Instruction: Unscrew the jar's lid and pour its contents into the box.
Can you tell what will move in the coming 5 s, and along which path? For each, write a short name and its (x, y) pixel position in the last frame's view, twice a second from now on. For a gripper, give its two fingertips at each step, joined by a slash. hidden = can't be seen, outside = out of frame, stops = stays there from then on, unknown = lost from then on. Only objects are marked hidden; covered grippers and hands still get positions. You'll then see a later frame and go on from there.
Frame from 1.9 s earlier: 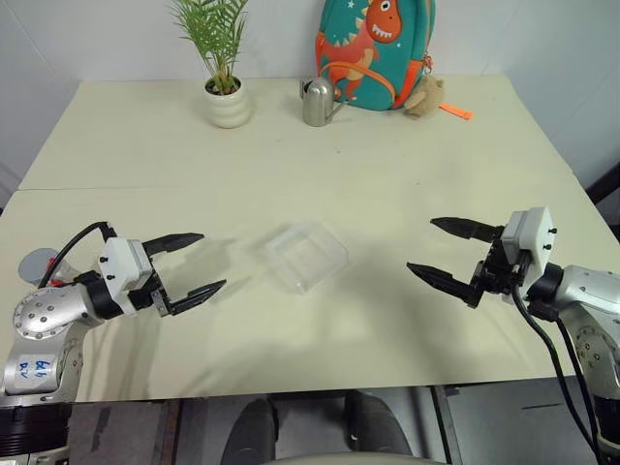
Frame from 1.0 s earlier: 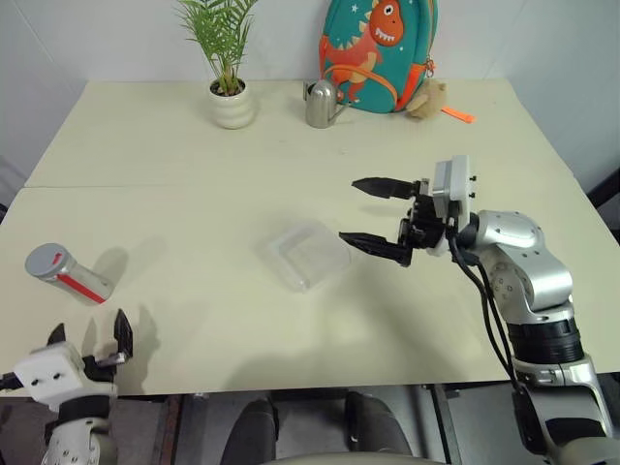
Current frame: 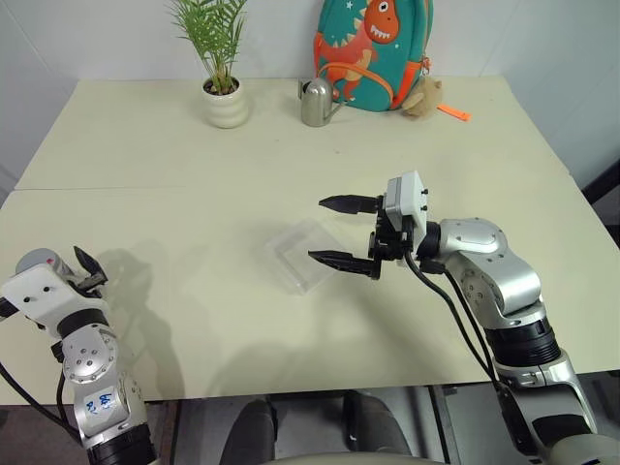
silver jar with red stripe: (66, 280) (85, 260) (222, 199) (267, 216) (268, 214) (282, 219) (295, 224) (283, 213) stops
gray lid with red arrow: (40, 265) (64, 239) (213, 169) (263, 187) (264, 185) (277, 189) (290, 194) (279, 183) (282, 177) (282, 181) (282, 184)
left gripper: (27, 271)/(75, 246) (50, 250)/(93, 229) (215, 168)/(249, 187) (268, 182)/(288, 215) (270, 181)/(290, 214) (288, 183)/(305, 221) (305, 186)/(319, 227) (290, 176)/(308, 214) (291, 172)/(308, 210) (292, 175)/(309, 213) (294, 177)/(310, 215)
right gripper: (319, 202)/(308, 253) (320, 200)/(307, 249) (317, 148)/(294, 196) (266, 155)/(242, 200) (266, 163)/(244, 200) (269, 170)/(263, 208) (262, 168)/(272, 219) (280, 154)/(276, 212) (263, 141)/(249, 192) (292, 144)/(280, 194) (321, 147)/(312, 197)

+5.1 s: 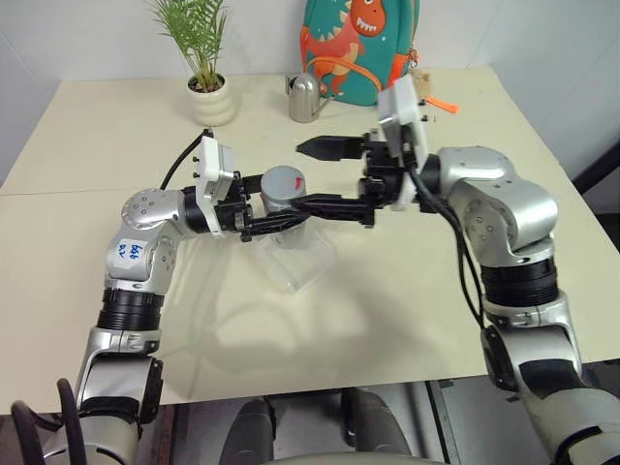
silver jar with red stripe: (286, 213) (290, 212) (289, 210) (284, 211) (286, 211) (288, 210) (285, 210) (286, 210) (284, 210) (282, 209) (278, 196)
gray lid with red arrow: (283, 183) (287, 183) (286, 180) (282, 182) (284, 180) (285, 179) (283, 180) (283, 180) (313, 177) (363, 171) (407, 243)
left gripper: (294, 176)/(311, 215) (297, 177)/(314, 215) (297, 172)/(315, 210) (294, 174)/(311, 212) (295, 174)/(312, 212) (296, 173)/(314, 211) (294, 172)/(311, 210) (294, 173)/(311, 211) (293, 174)/(310, 212) (292, 175)/(308, 213) (287, 163)/(305, 198)
right gripper: (295, 148)/(289, 201) (264, 149)/(251, 199) (309, 132)/(298, 184) (328, 136)/(318, 183) (307, 142)/(297, 189) (286, 148)/(276, 196) (318, 135)/(308, 178) (287, 151)/(279, 195) (311, 155)/(299, 190) (361, 155)/(346, 175) (410, 231)/(390, 246)

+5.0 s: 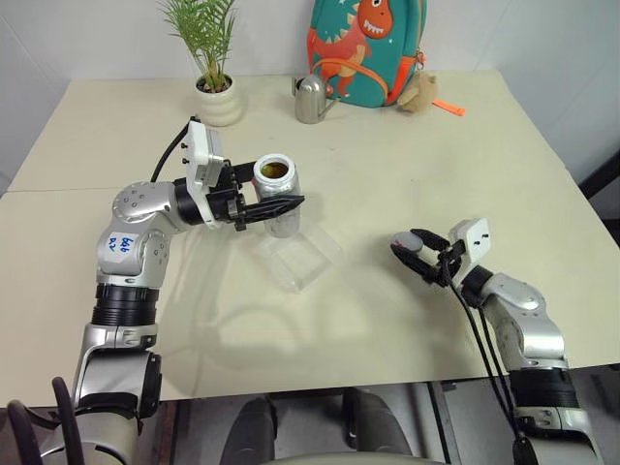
silver jar with red stripe: (278, 196) (251, 185) (252, 181) (277, 153) (294, 168) (294, 161) (227, 181) (160, 200) (142, 207) stops
left gripper: (287, 163)/(305, 198) (257, 152)/(277, 186) (258, 156)/(278, 183) (285, 145)/(310, 145) (309, 167)/(326, 179) (309, 162)/(326, 174) (221, 174)/(251, 178) (133, 186)/(175, 182) (104, 204)/(157, 210) (102, 227)/(149, 245) (120, 224)/(159, 256)
right gripper: (410, 231)/(390, 246) (445, 213)/(417, 243) (420, 216)/(396, 255) (420, 213)/(392, 248) (412, 203)/(382, 237) (411, 201)/(380, 233) (392, 205)/(368, 243) (374, 208)/(357, 252) (368, 212)/(354, 258) (366, 219)/(354, 265) (373, 222)/(361, 267)

